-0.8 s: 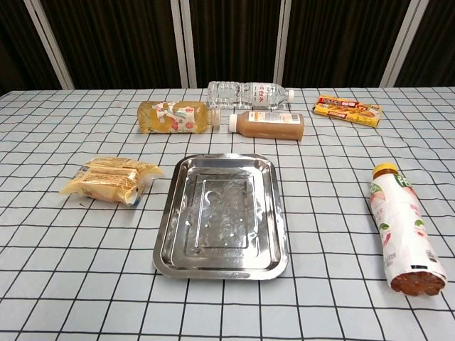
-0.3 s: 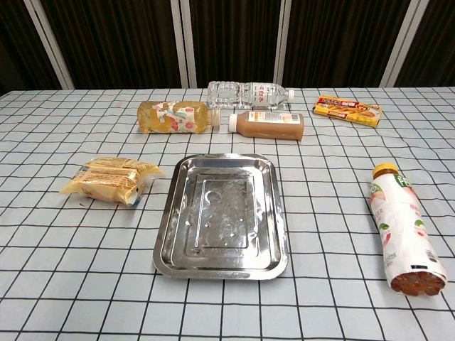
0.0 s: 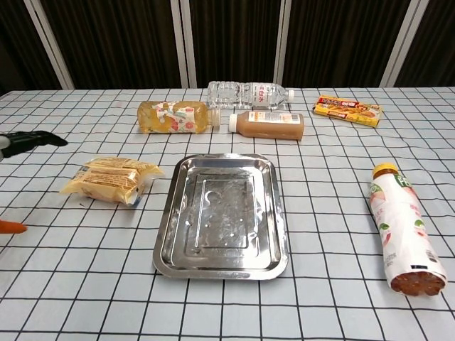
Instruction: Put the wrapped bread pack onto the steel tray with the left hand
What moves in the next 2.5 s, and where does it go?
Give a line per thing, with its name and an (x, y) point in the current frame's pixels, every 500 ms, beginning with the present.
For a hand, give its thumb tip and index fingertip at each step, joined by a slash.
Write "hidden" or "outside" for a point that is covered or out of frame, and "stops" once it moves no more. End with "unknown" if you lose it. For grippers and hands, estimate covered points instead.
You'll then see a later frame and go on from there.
yellow wrapped bread pack: (112, 180) (113, 183) (116, 172) (150, 143) (220, 182) (239, 210)
left robot hand: (26, 228)/(68, 143) (77, 212)/(106, 149) (114, 189)/(133, 143) (150, 160)/(164, 120) (212, 189)/(235, 126) (105, 234)/(148, 140)

